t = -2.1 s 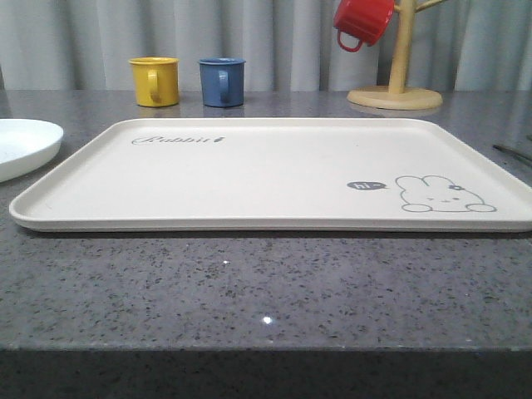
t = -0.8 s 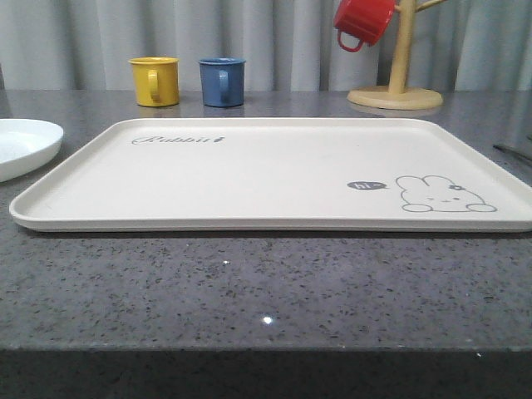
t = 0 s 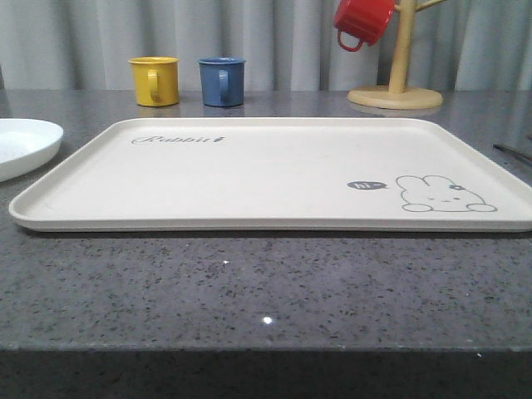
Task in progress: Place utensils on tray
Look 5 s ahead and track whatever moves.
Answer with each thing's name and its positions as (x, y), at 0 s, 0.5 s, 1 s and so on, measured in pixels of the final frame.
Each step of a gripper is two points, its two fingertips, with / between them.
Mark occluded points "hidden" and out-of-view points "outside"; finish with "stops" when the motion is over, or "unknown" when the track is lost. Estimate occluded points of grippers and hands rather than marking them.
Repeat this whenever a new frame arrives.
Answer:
white plate: (22, 148) (22, 148) (22, 148) (22, 148) (24, 127) (98, 120) (183, 120) (187, 157) (188, 165) stops
left gripper: outside outside outside outside outside outside (109, 105)/(97, 114) (117, 129)/(98, 143) (120, 55)/(77, 73) outside outside

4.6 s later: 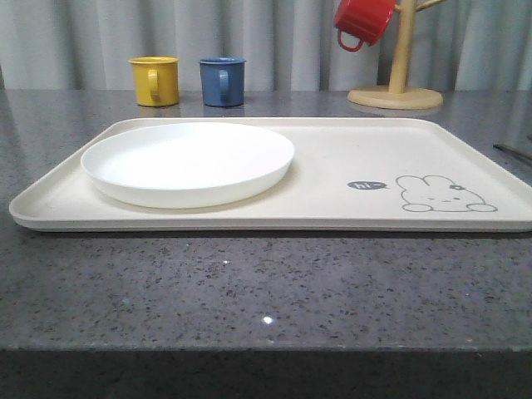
metal fork: (517, 154) (517, 154) (517, 154) (517, 154) (517, 154) (517, 154) (512, 112) (466, 99) (384, 146) (363, 172) (363, 174)
right gripper: outside outside outside outside outside outside outside (463, 107)/(475, 111) (361, 141)/(375, 144) (350, 157)/(369, 158) (405, 78)/(436, 79)

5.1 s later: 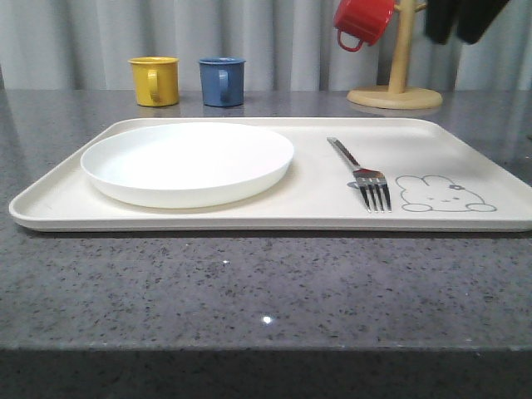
pair of metal chopsticks: (529, 137) (529, 137) (529, 137) (529, 137) (517, 114) (494, 100) (447, 141) (414, 169) stops
right gripper: (437, 42)/(469, 42) outside outside outside outside outside outside (416, 174)/(443, 184) (504, 83)/(521, 90) outside outside

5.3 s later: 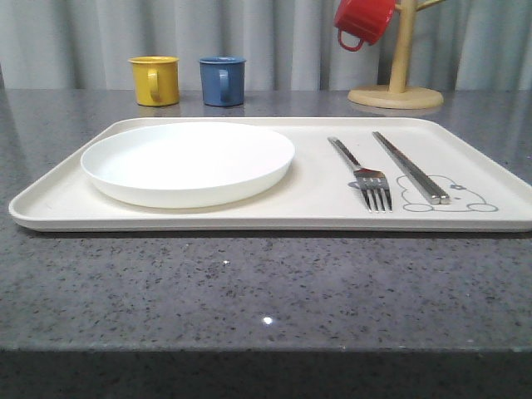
metal spoon: hidden hidden hidden hidden (499, 114) (462, 165) (467, 170) stops
right gripper: outside outside outside outside (511, 123)/(519, 128) (442, 159)/(457, 164) (445, 159)/(472, 164) outside outside outside outside

